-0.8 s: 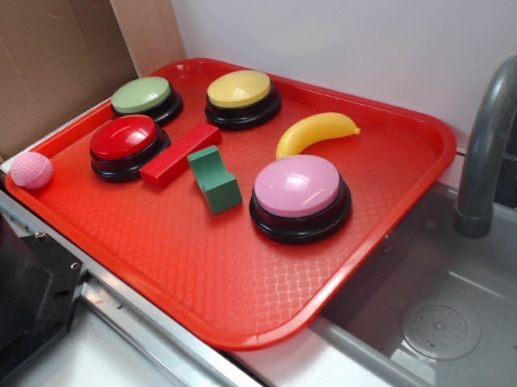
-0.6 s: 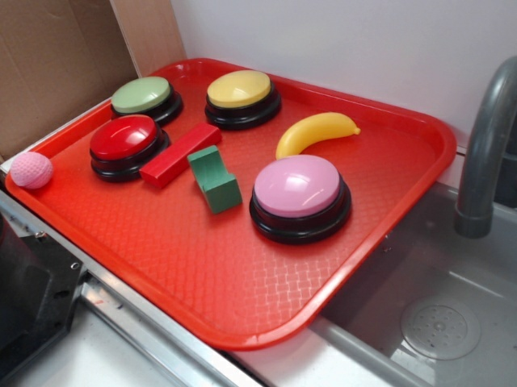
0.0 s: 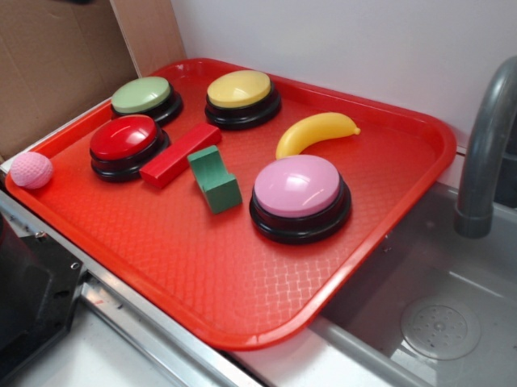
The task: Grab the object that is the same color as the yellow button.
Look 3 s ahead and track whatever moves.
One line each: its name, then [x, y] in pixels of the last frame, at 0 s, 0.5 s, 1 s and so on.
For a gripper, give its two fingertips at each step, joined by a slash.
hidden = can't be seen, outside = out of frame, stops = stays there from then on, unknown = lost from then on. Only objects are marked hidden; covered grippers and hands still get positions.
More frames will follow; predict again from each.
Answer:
yellow toy banana: [314, 131] [314, 131] [314, 131] [314, 131] [311, 130] [305, 128] [292, 124]
robot's right gripper: outside/[89, 0] [179, 39]/[238, 48] [247, 92]/[307, 101] [269, 123]/[326, 133] [278, 133]/[328, 140] [285, 133]/[318, 138] [254, 88]/[287, 96]

